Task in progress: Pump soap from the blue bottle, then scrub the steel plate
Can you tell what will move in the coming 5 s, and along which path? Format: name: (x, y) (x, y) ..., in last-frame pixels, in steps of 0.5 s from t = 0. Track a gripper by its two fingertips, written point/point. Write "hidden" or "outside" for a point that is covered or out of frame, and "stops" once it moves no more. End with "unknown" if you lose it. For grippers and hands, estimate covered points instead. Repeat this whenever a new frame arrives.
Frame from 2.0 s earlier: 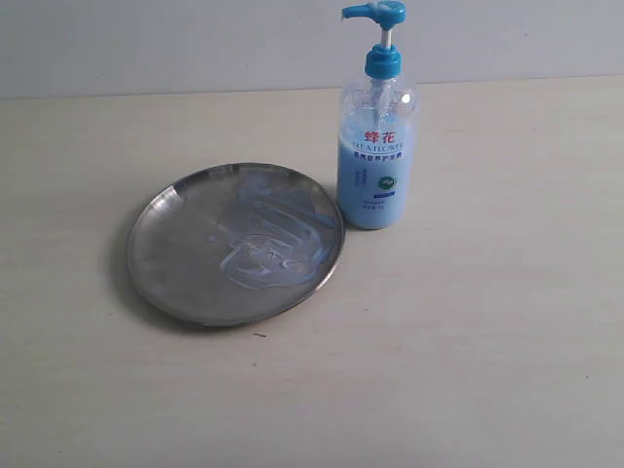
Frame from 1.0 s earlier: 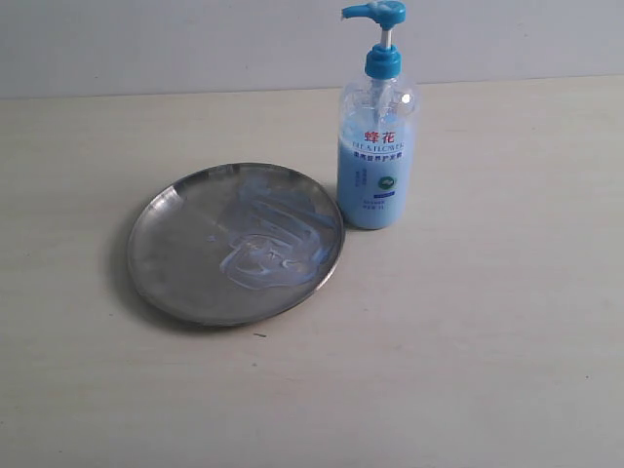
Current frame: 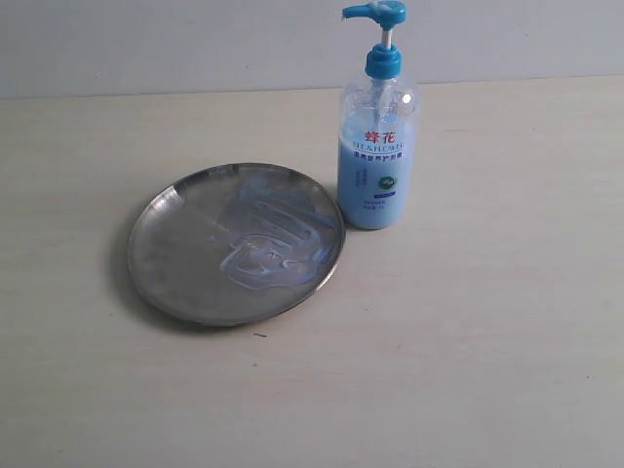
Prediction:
right gripper: outside outside (616, 80)/(565, 24) (563, 41)/(551, 0) (460, 90)/(476, 51) (435, 119)/(452, 66) (413, 215)/(436, 156) (405, 253)/(431, 200) (386, 279)/(411, 222) (388, 263)/(412, 201) (376, 214)/(409, 148)

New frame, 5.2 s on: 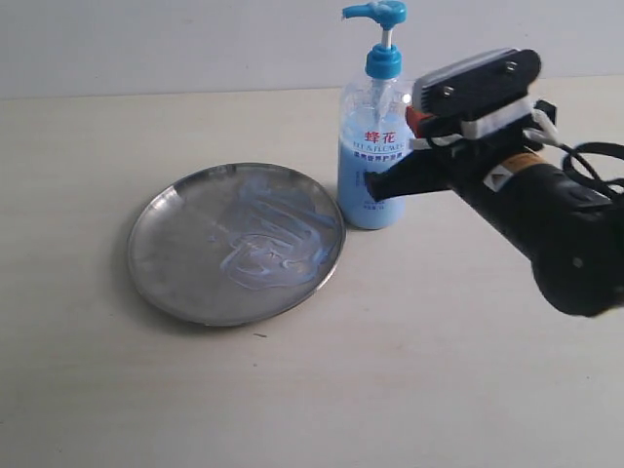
blue soap pump bottle: (377, 137) (363, 120) (363, 120) (363, 120) (363, 120) (363, 120) (363, 120) (361, 119) stops
right gripper: (368, 186)/(408, 118) (352, 194)/(390, 141) (346, 184)/(383, 138) (347, 180)/(384, 136) (345, 175)/(380, 133) (333, 174)/(357, 135) (322, 173)/(335, 138) (315, 171)/(324, 138) (311, 170)/(321, 136) stops

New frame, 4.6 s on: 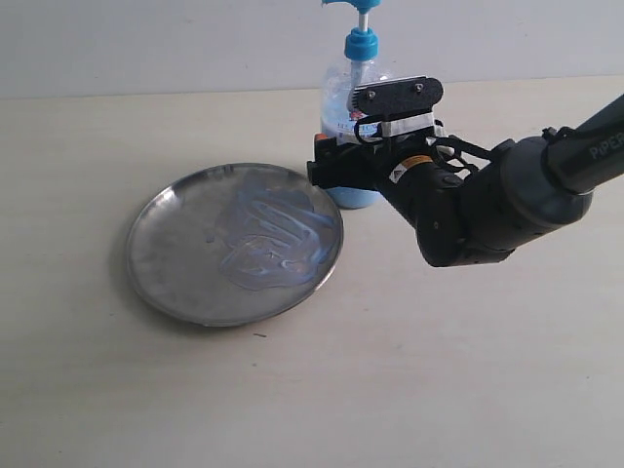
blue soap pump bottle: (357, 117) (357, 117) (357, 117) (357, 117) (352, 115) (351, 113) (346, 112) (344, 111) (346, 111) (349, 114) (369, 121)
right gripper: (309, 173)/(321, 140) (309, 173)/(320, 141) (309, 174)/(320, 141) (309, 174)/(320, 141) (305, 163)/(317, 132) (302, 162)/(315, 132) (294, 160)/(311, 132) (292, 151)/(310, 124) (293, 150)/(313, 123) (295, 149)/(315, 124) (311, 152)/(336, 128)

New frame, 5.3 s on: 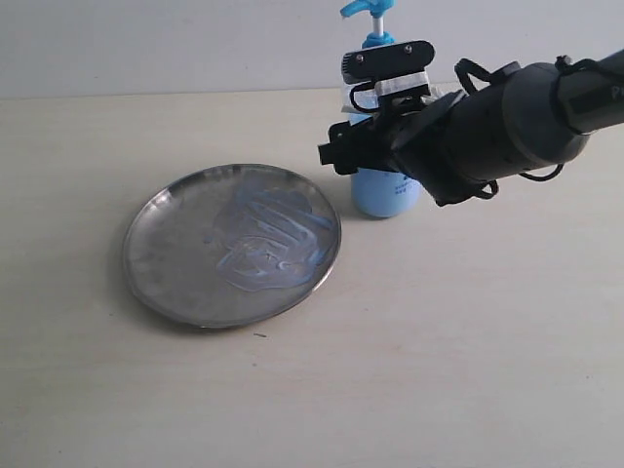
blue soap pump bottle: (382, 125) (411, 149) (410, 163) (394, 159) (386, 157) (388, 162) stops
left gripper: outside outside outside outside outside outside outside outside outside (8, 146)/(32, 90) (77, 130)/(92, 75)
right gripper: (321, 154)/(349, 130) (348, 178)/(376, 151) (351, 192)/(376, 163) (338, 191)/(361, 161) (332, 190)/(355, 160) (334, 196)/(356, 164) stops

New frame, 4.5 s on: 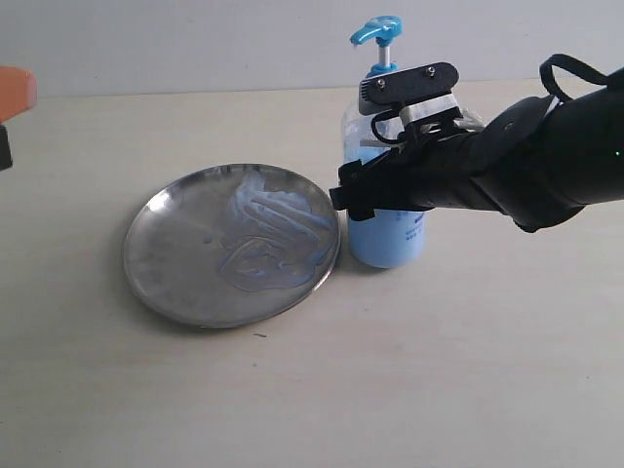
blue soap pump bottle: (385, 164) (384, 164) (383, 164) (386, 161) (387, 158) (384, 156) (383, 154) (381, 155) (377, 156) (373, 158) (372, 158)
left gripper: (8, 146)/(32, 90) (82, 129)/(96, 74) (251, 56)/(248, 8) (287, 43)/(278, 3) (316, 36)/(302, 0) (314, 54)/(304, 8) (317, 72)/(319, 21) (329, 78)/(339, 28) (336, 84)/(346, 31) (343, 91)/(353, 35) (316, 78)/(324, 31)
right gripper: (331, 198)/(354, 167) (331, 199)/(353, 167) (331, 200)/(353, 168) (331, 198)/(353, 166) (330, 197)/(352, 165) (323, 196)/(345, 164) (321, 194)/(343, 162) (319, 195)/(342, 163) (316, 199)/(338, 166) (312, 202)/(334, 169) (311, 202)/(334, 169)

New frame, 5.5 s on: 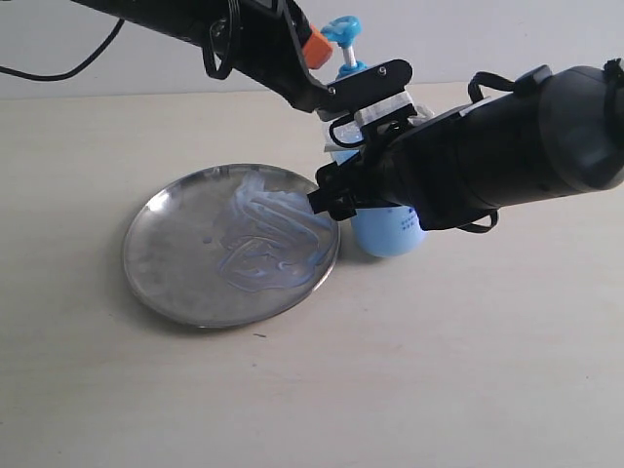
blue soap pump bottle: (371, 158) (370, 158) (369, 158) (368, 160) (370, 167) (366, 171) (357, 174) stops
left gripper: (323, 98)/(328, 55) (305, 96)/(310, 54) (273, 20)/(276, 9) (256, 7)/(259, 0) (253, 7)/(258, 0) (241, 3)/(249, 0) (225, 2)/(236, 0) (247, 7)/(263, 0) (265, 23)/(293, 0) (276, 33)/(307, 7) (288, 43)/(322, 15)
right gripper: (310, 202)/(332, 169) (310, 204)/(331, 170) (309, 205)/(331, 170) (310, 210)/(330, 174) (314, 217)/(333, 180) (313, 225)/(331, 186) (308, 231)/(325, 191) stops

